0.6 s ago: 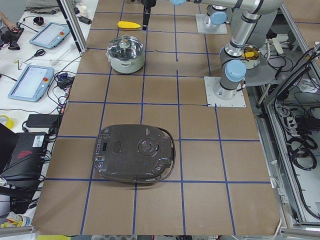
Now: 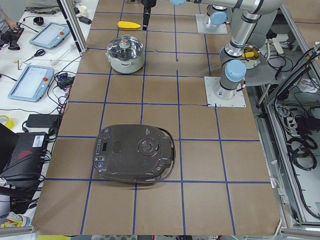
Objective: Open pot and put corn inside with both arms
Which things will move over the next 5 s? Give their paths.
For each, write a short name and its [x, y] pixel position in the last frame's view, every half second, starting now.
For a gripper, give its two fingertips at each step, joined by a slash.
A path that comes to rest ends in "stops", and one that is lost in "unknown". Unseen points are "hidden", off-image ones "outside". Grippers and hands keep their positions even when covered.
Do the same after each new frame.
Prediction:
glass pot lid: [125, 47] [125, 47] [125, 47] [125, 47] [125, 47] [125, 47] [125, 47] [125, 47] [125, 47] [125, 48] [122, 56]
right gripper: [145, 30]/[145, 26] [145, 30]/[145, 26] [145, 30]/[145, 26] [139, 32]/[140, 29] [132, 36]/[133, 32] [126, 39]/[127, 35] [123, 43]/[124, 39] [122, 46]/[122, 41] [122, 46]/[123, 42] [123, 47]/[123, 43] [120, 55]/[120, 51]

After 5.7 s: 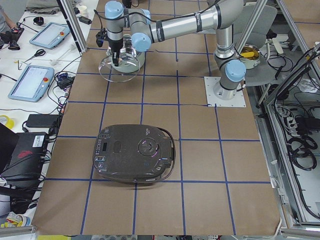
glass pot lid: [119, 68] [127, 91] [131, 101] [134, 104] stops
yellow corn cob: hidden [126, 19] [124, 26] [122, 39] [123, 46] [125, 53] stops
right gripper: [116, 66]/[117, 62] [124, 89]/[124, 86] [129, 100]/[130, 97] [133, 103]/[133, 99] [133, 104]/[134, 99] [134, 105]/[134, 99] [135, 82]/[135, 76] [136, 58]/[137, 53] [137, 34]/[138, 30] [139, 32]/[140, 28] [141, 31]/[142, 27]
left gripper: [127, 26]/[128, 23] [125, 22]/[126, 19] [123, 28]/[124, 25] [120, 41]/[121, 37] [121, 41]/[123, 38] [123, 41]/[125, 37] outside outside outside outside outside

